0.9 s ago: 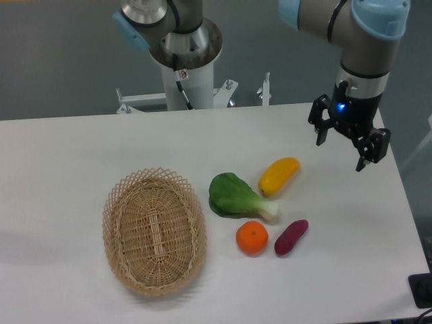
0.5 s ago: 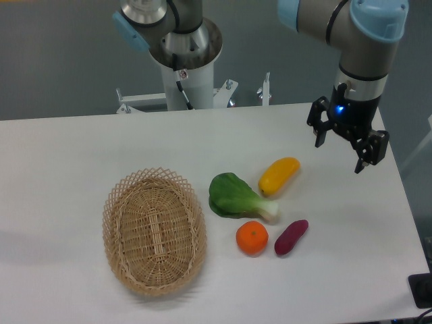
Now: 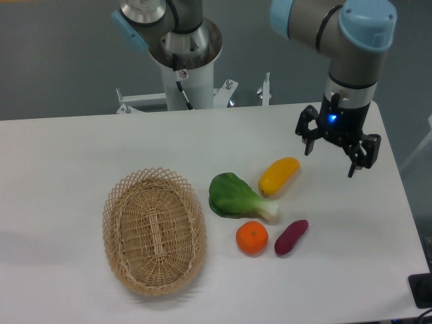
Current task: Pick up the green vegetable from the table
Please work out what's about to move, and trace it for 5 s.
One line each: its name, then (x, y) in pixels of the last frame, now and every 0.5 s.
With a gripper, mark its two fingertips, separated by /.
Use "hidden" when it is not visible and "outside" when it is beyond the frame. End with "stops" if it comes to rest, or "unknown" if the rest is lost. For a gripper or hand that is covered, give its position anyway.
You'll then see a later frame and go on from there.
green bok choy: (239, 198) (239, 198) (239, 198) (239, 198) (239, 198) (239, 198) (239, 198) (239, 199) (239, 203) (241, 202) (248, 202)
gripper: (350, 172)/(310, 152) (333, 203)/(294, 182) (314, 209)/(290, 180) (283, 220)/(271, 187) (274, 222)/(264, 190) (271, 220)/(262, 189) (270, 221)/(259, 190) (270, 223)/(261, 194) (271, 215)/(266, 200) (275, 209)/(271, 198) (282, 205)/(277, 194)

